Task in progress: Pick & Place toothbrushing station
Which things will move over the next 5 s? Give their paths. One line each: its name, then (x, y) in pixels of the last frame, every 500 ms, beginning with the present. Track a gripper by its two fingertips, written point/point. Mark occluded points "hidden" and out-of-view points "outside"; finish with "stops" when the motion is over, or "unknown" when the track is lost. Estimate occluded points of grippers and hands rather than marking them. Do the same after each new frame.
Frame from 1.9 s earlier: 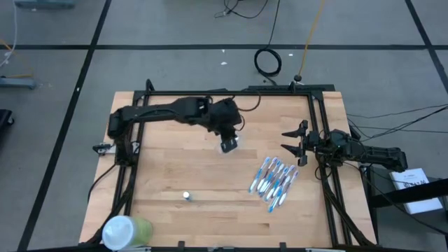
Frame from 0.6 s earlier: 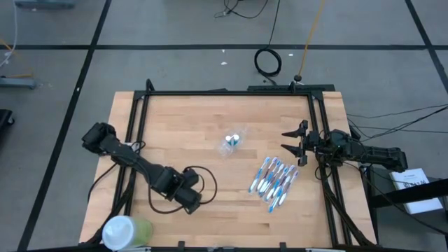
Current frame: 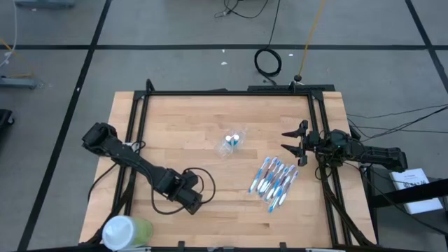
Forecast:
robot's left gripper: (184, 193)/(191, 200) (184, 190)/(191, 198) (184, 191)/(189, 200) (185, 189)/(189, 200) (185, 188)/(188, 200) (186, 188)/(188, 199) (186, 188)/(188, 199) (186, 191)/(187, 196) (186, 191)/(187, 196) (187, 189)/(189, 194) (191, 184)/(192, 188)

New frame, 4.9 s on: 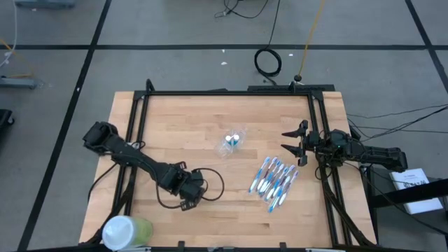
teal toothpaste tube with white cap: hidden hidden (216, 179) (231, 160) (233, 135) (231, 115) (230, 114) (230, 121) hidden hidden hidden
robot's left gripper: (190, 185)/(191, 189) (199, 182)/(200, 187) (213, 173)/(214, 179) (231, 155)/(231, 161) (234, 128)/(235, 133) (231, 113)/(233, 118) (226, 108)/(228, 112) (227, 119)/(229, 124) (231, 126)/(232, 130) (231, 126)/(233, 131) (230, 122)/(231, 127)

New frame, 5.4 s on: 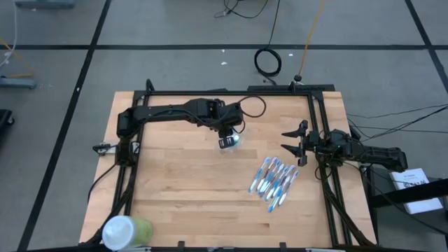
robot's left gripper: (229, 124)/(231, 129) (230, 127)/(231, 132) (231, 131)/(232, 136) (231, 132)/(232, 137) (233, 135)/(234, 140) (233, 139)/(234, 144) stops

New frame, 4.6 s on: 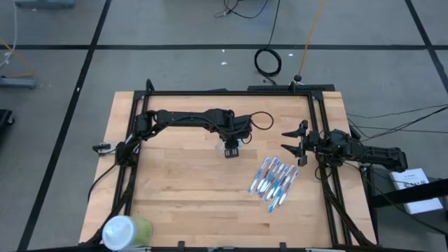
robot's left gripper: (231, 141)/(232, 146) (230, 138)/(232, 147) (230, 135)/(233, 146) (226, 122)/(230, 134) (205, 102)/(208, 116) (202, 111)/(203, 127) (188, 119)/(190, 132) (178, 121)/(182, 132) (178, 129)/(179, 141) stops

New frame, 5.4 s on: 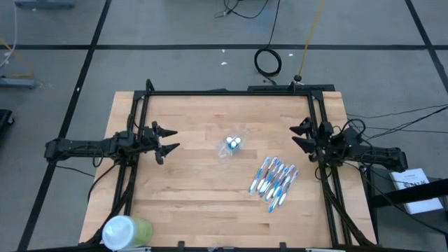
wrapped red and white toothbrush: (288, 188) (288, 188) (288, 188) (288, 188) (288, 188) (288, 188) (291, 188) (298, 189) (290, 185) (279, 181) (257, 143)
robot's right gripper: (290, 138)/(288, 130) (285, 142)/(283, 134) (286, 162)/(292, 159) (295, 173)/(304, 172) (295, 169)/(304, 169) (292, 172)/(300, 171) (292, 171)/(298, 171) (293, 171)/(296, 170) (290, 169)/(291, 168) (272, 159)/(273, 158) (260, 129)/(260, 128)

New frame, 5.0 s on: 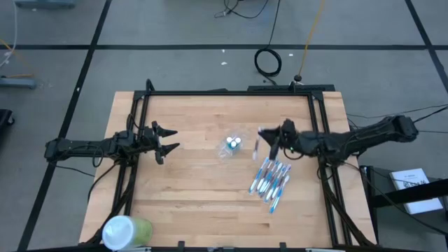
wrapped red and white toothbrush: (257, 143) (247, 121) (246, 120) (244, 125) (244, 128) (243, 126) stops
robot's right gripper: (260, 129)/(260, 128) (253, 108)/(254, 107) (249, 108)/(250, 107) (246, 113)/(247, 112) (244, 116)/(245, 115) (244, 117)/(246, 114) (241, 119)/(244, 114) (249, 151)/(251, 144) (274, 161)/(280, 157) (291, 162)/(299, 160) (287, 166)/(295, 165)

